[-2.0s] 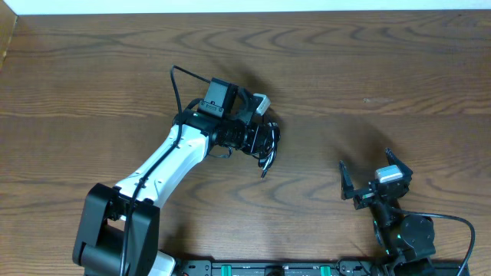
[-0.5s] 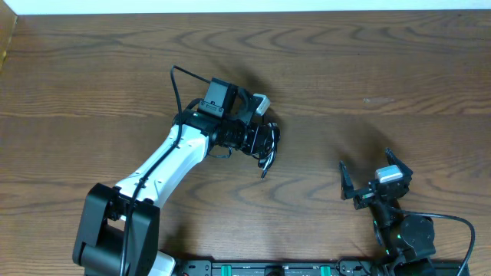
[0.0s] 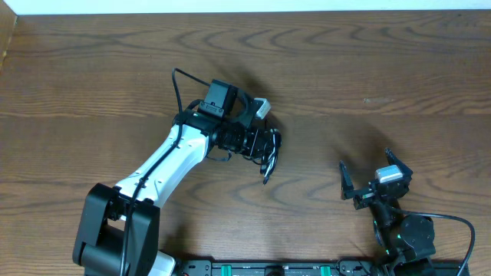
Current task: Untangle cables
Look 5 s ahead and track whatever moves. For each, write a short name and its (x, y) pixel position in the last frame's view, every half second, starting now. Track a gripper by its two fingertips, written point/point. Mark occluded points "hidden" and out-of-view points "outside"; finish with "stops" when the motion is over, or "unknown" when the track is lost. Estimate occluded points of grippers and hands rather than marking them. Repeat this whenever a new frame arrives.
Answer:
black and white cable bundle: (269, 152) (276, 156) (288, 160) (288, 162) (285, 165) (284, 166) (282, 168) (280, 171) stops
robot's left gripper: (271, 146)/(273, 147) (278, 154)/(279, 154) (288, 161)/(288, 162) (283, 165)/(283, 167) (280, 172)/(280, 174) (280, 172)/(280, 174) (280, 172)/(280, 174) (280, 172)/(280, 174) (280, 172)/(280, 174) (282, 168)/(281, 178) (289, 171)/(288, 182)
robot's right gripper: (341, 163)/(383, 152) (341, 163)/(383, 152) (335, 166)/(375, 152) (339, 158)/(378, 143) (306, 159)/(330, 143) (304, 154)/(324, 159) (300, 140)/(316, 156) (289, 146)/(303, 162) (293, 157)/(293, 157) stops

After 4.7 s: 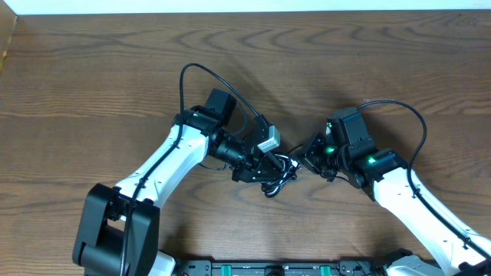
robot's right gripper: (295, 155)/(295, 155) (295, 155)/(295, 155) (295, 155)/(295, 155) (295, 155)/(295, 155) (295, 155)/(295, 155) (290, 151)/(298, 159) (287, 148)/(301, 162) (287, 148)/(301, 162) (287, 149)/(302, 164) (283, 152)/(298, 167) (280, 155)/(295, 169)

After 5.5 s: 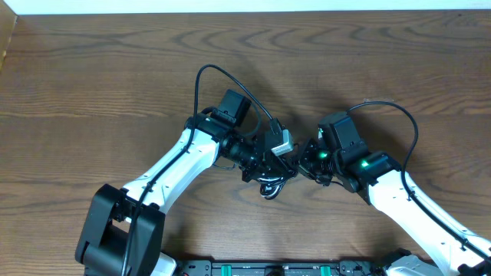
black and white cable bundle: (276, 175) (276, 172) (276, 168) (275, 167) (275, 167) (275, 167) (275, 167) (275, 167) (277, 167) (284, 169) (287, 172)
robot's left gripper: (289, 173)/(289, 174) (289, 172)/(289, 173) (271, 149)/(272, 150) (257, 139)/(258, 140) (252, 138)/(253, 139) (240, 135)/(241, 135) (239, 135)/(240, 135) (238, 134)/(242, 135) (241, 135)/(254, 140) (261, 135)/(274, 138) (278, 154)/(292, 149)
robot's right gripper: (289, 162)/(289, 162) (291, 161)/(291, 161) (293, 159)/(293, 159) (294, 160)/(294, 160) (294, 160)/(294, 160) (294, 159)/(294, 159) (294, 159)/(294, 159) (294, 159)/(294, 159) (294, 160)/(294, 160) (301, 160)/(301, 160) (302, 161)/(302, 161)

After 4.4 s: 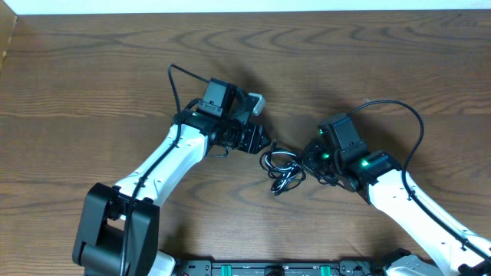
black and white cable bundle: (283, 168) (286, 171) (289, 174) (289, 176) (290, 178) stops
robot's left gripper: (257, 137)/(270, 141) (274, 146)/(288, 143) (287, 170)/(300, 160) (292, 178)/(306, 163) (298, 173)/(303, 167) (299, 175)/(303, 170) (294, 174)/(299, 168) (293, 174)/(298, 167) (295, 179)/(302, 170) (292, 179)/(299, 166) (296, 181)/(301, 170)

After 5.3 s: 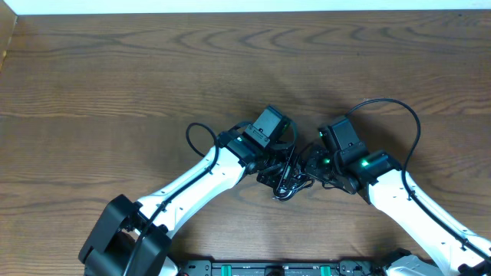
black and white cable bundle: (292, 181) (292, 181) (292, 181) (291, 178) (293, 169) (295, 170) (297, 176) (300, 182) stops
robot's left gripper: (300, 180)/(304, 170) (301, 180)/(305, 170) (302, 177)/(303, 175) (302, 176)/(303, 175) (314, 161)/(315, 160) (312, 156)/(313, 155) (312, 162)/(313, 161) (284, 185)/(286, 184) (279, 187)/(282, 186) (275, 173)/(279, 173) (269, 168)/(276, 169)
robot's right gripper: (306, 166)/(306, 167) (306, 166)/(306, 167) (306, 166)/(307, 167) (306, 167)/(306, 167) (313, 161)/(314, 161) (313, 162)/(313, 162) (315, 168)/(316, 168) (310, 169)/(328, 176) (313, 196)/(332, 197) (312, 197)/(330, 207) (317, 207)/(328, 221)

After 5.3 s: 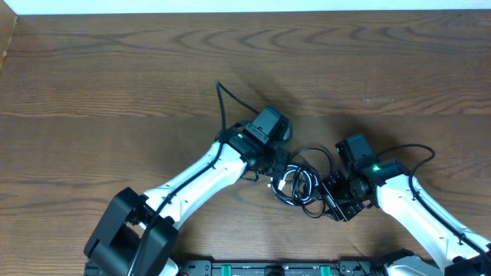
robot's left gripper: (278, 165)/(285, 167) (276, 169)/(284, 172) (275, 174)/(282, 176) (275, 173)/(282, 176) (275, 172)/(282, 175) (275, 173)/(282, 175) (275, 172)/(282, 175) (273, 166)/(282, 169) (268, 161)/(295, 161) (274, 180)/(277, 180) (279, 178)/(280, 178)
robot's right gripper: (314, 198)/(323, 213) (317, 196)/(325, 211) (318, 193)/(325, 207) (315, 195)/(321, 208) (314, 189)/(319, 201) (315, 193)/(317, 198) (321, 182)/(321, 182) (320, 178)/(320, 178) (317, 177)/(317, 177) (314, 178)/(314, 178) (305, 169)/(306, 170)

